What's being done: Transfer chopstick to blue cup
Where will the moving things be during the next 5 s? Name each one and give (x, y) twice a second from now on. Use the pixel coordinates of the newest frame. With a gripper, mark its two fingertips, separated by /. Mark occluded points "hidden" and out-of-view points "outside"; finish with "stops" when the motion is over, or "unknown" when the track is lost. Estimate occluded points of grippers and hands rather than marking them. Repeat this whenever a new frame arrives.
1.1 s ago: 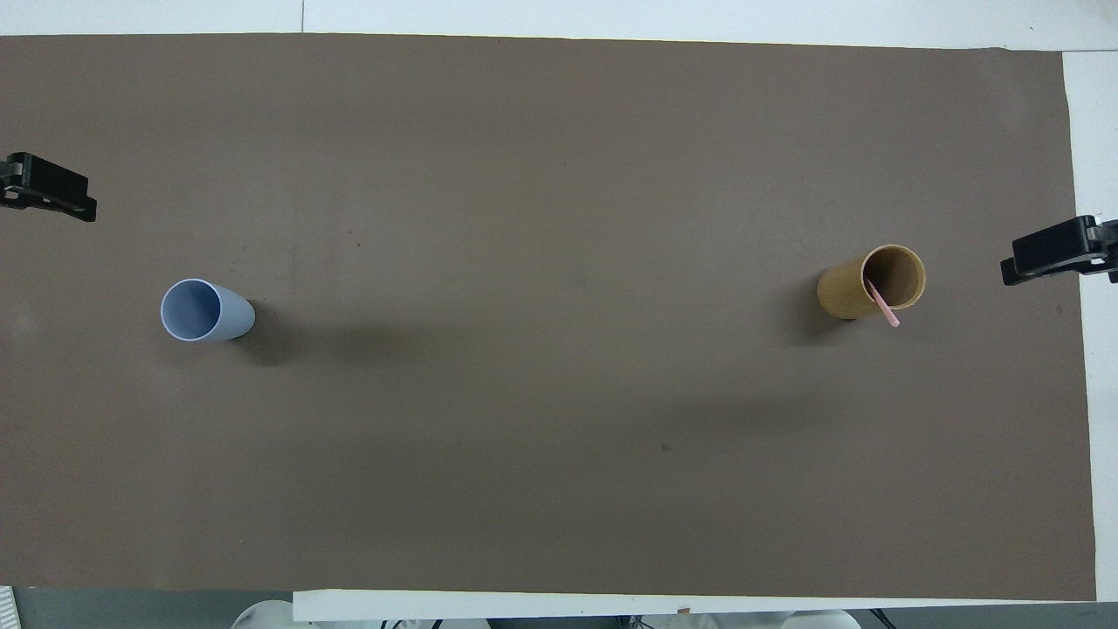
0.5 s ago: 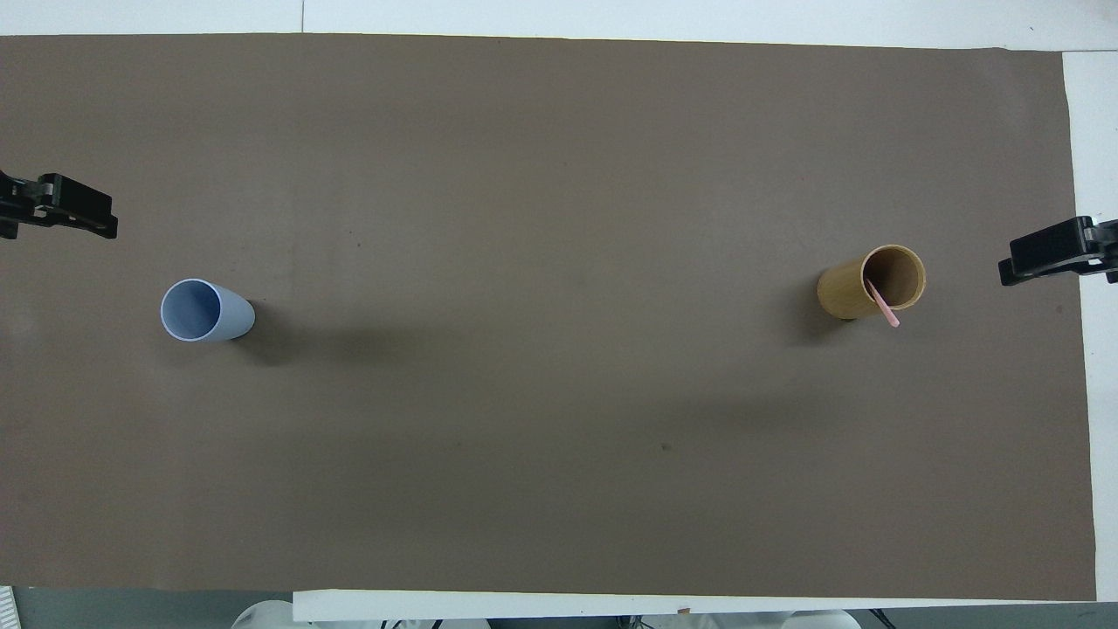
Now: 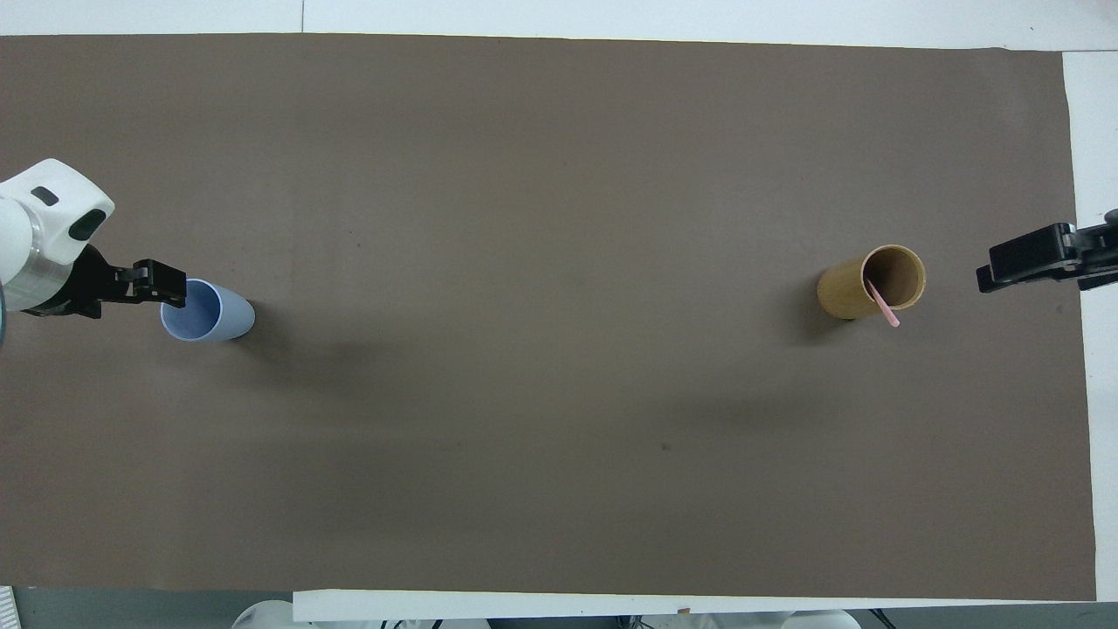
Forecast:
blue cup: (208, 311) (208, 311) (208, 311) (272, 285) (397, 262) (542, 279) (551, 284) stops
pink chopstick: (879, 299) (879, 299) (879, 299) (880, 300) (884, 302) (909, 300) (920, 285) (814, 271) (670, 263) (544, 281) (529, 311)
robot's left gripper: (175, 298)/(95, 310) (188, 312)/(121, 325) (173, 316)/(152, 321) (166, 293)/(162, 294) (380, 268)/(376, 270) (523, 292)/(520, 293) (523, 289)/(507, 295) (531, 256)/(466, 281) (428, 229)/(354, 261) (154, 209)/(58, 230) (50, 212)/outside
robot's right gripper: (1073, 280)/(981, 281) (996, 298)/(916, 291) (930, 297)/(862, 281) (903, 322)/(864, 312) (903, 326)/(881, 320) (915, 320)/(909, 319) (981, 312)/(975, 310) (829, 301)/(822, 296) (658, 282)/(651, 276) (509, 311)/(504, 305) (512, 326)/(508, 320)

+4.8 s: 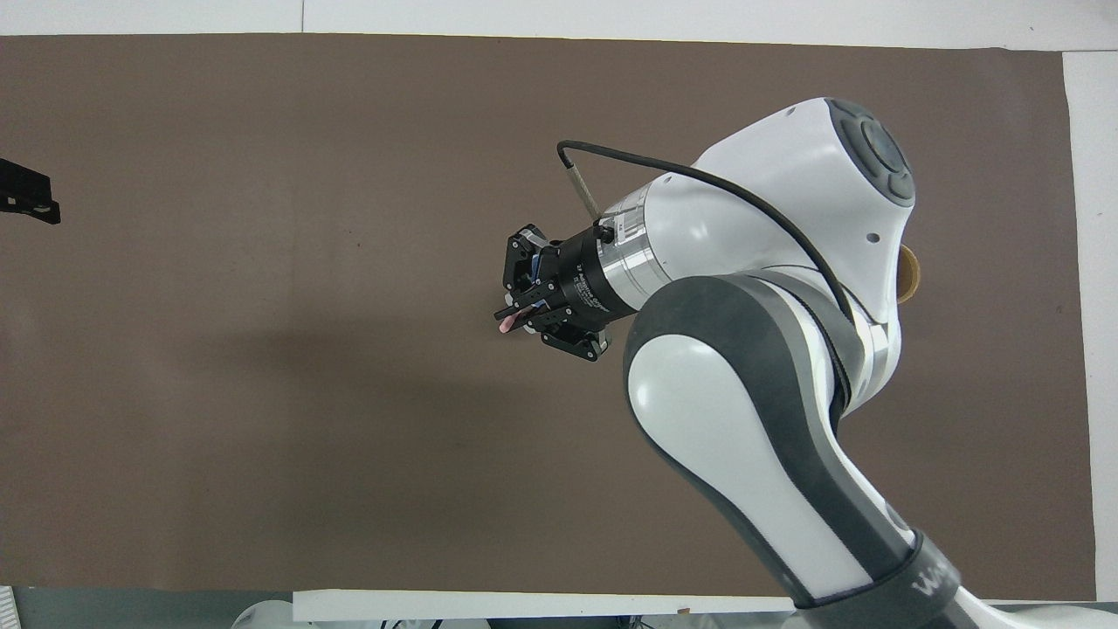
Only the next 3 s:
pink chopstick: (528, 308) (531, 316) hidden hidden (564, 313) stops
robot's left gripper: (42, 211)/outside (77, 209)/outside (121, 203)/(27, 214) (137, 210)/(44, 220) (141, 212)/(48, 220) stops
robot's right gripper: (511, 320)/(507, 314) (518, 332)/(514, 326) (552, 338)/(519, 286) (832, 231)/(763, 180) outside/(1018, 258) outside/(1034, 273) outside/(1034, 273)

